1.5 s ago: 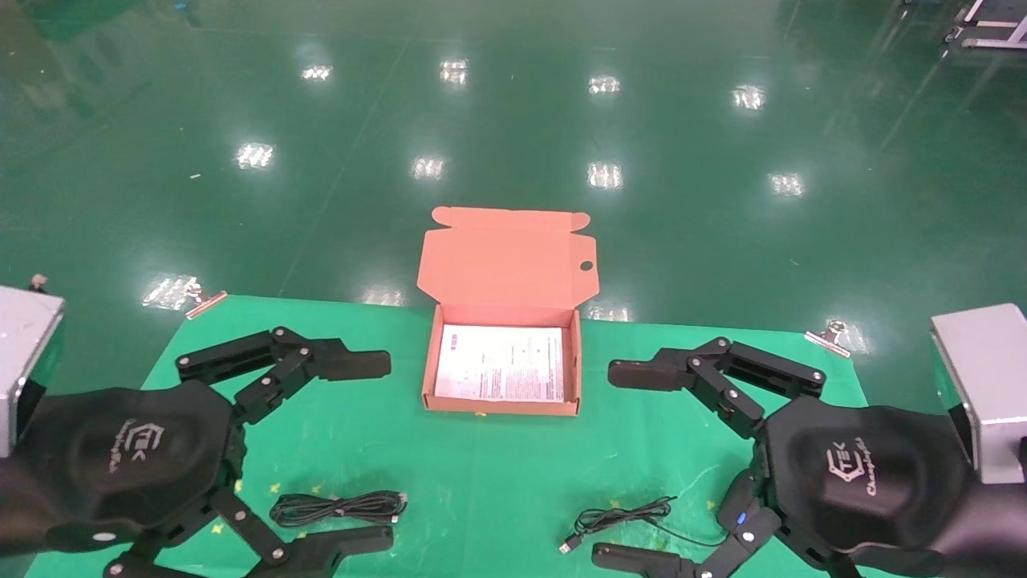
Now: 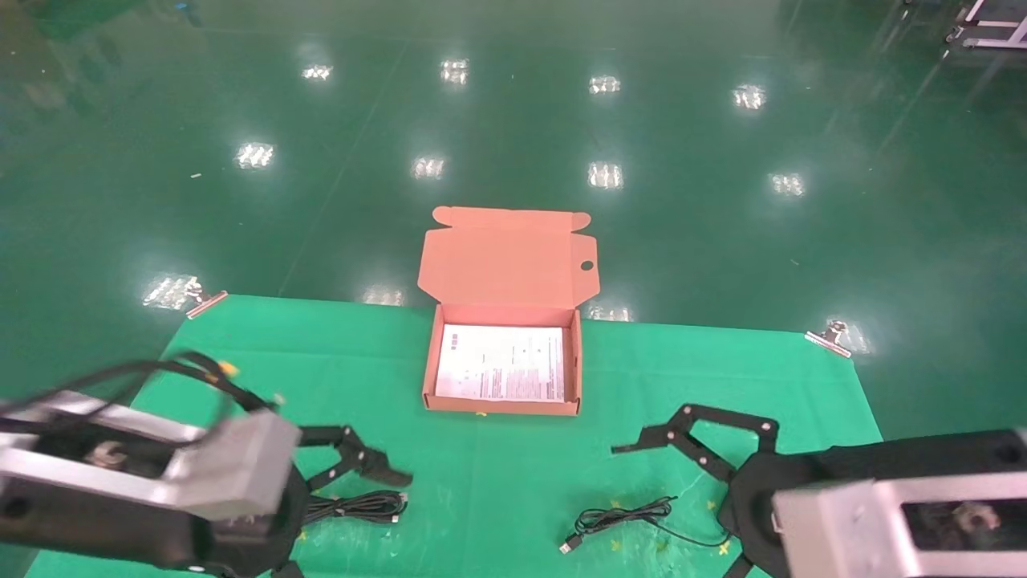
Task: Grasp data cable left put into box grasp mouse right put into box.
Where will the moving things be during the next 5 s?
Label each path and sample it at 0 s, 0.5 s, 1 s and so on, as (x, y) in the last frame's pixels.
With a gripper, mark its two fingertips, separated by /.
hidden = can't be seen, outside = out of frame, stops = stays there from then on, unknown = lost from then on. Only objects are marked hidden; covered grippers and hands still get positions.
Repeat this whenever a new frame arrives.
coiled black data cable: (339, 509) (339, 509) (339, 509) (339, 509) (339, 509) (339, 509) (339, 509) (339, 509) (342, 454) (348, 363) (355, 272)
black wired mouse: (743, 506) (743, 506) (743, 506) (743, 506) (743, 506) (743, 506) (743, 506) (741, 506) (716, 446) (677, 345) (618, 254)
robot's left gripper: outside/(401, 507) outside/(337, 529) (297, 571)/(324, 496) (315, 540)/(332, 473) (328, 540)/(335, 477) (344, 541)/(343, 481) (345, 539)/(345, 485) (347, 531)/(347, 497) (348, 518)/(348, 507) (349, 444)/(349, 439) (363, 288)/(363, 283)
robot's right gripper: outside/(627, 473) outside/(654, 525) (716, 572)/(669, 510) (706, 561)/(665, 501) (677, 549)/(645, 489) (666, 544)/(639, 484) (663, 540)/(639, 487) (656, 530)/(642, 498) (651, 517)/(646, 507) (684, 400)/(683, 397) (614, 214)/(614, 210)

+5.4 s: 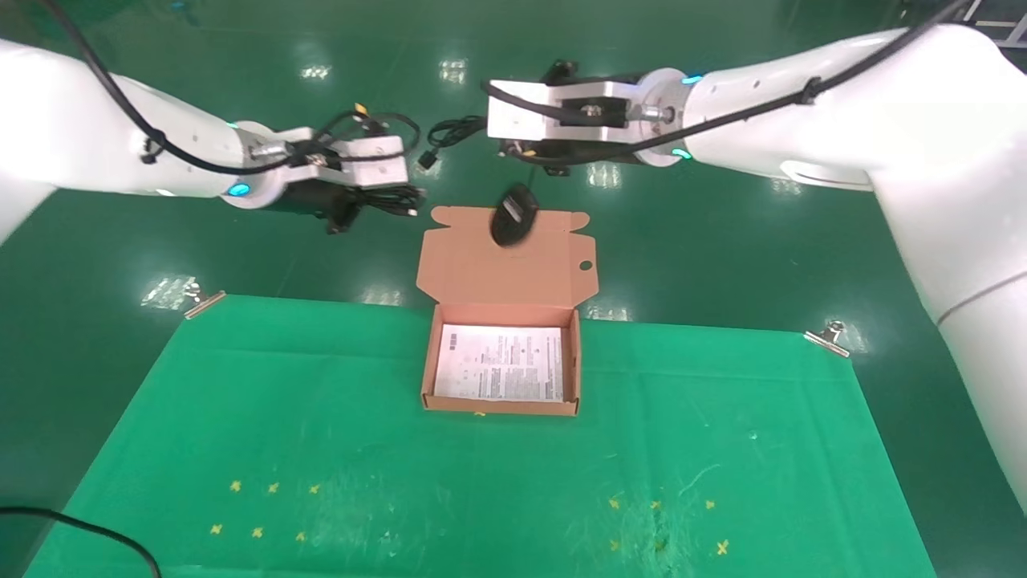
coiled black data cable: (363, 199) (350, 236) (281, 265) (283, 265) (284, 265) (284, 265) (344, 282) (443, 296) (497, 314) (502, 332) (498, 349)
black wired mouse: (512, 209) (566, 260) (513, 299) (488, 342) (472, 378) (495, 379) (505, 379) stops
robot's left gripper: (362, 221)/(362, 216) (343, 232)/(342, 228) (291, 265)/(290, 260) (279, 271)/(278, 266) (279, 271)/(278, 267) (279, 272)/(278, 267) (341, 285)/(340, 280) (441, 298)/(440, 294) (492, 313)/(491, 309) (495, 312)/(493, 304) (476, 237)/(468, 211)
robot's right gripper: (527, 141)/(527, 137) (511, 174)/(511, 170) (487, 247)/(486, 244) (447, 306)/(448, 303) (491, 343)/(492, 341) (505, 338)/(507, 334) (547, 300)/(555, 284) (632, 279)/(651, 238) (643, 289)/(668, 232) (644, 287)/(671, 228) (664, 238)/(690, 174)

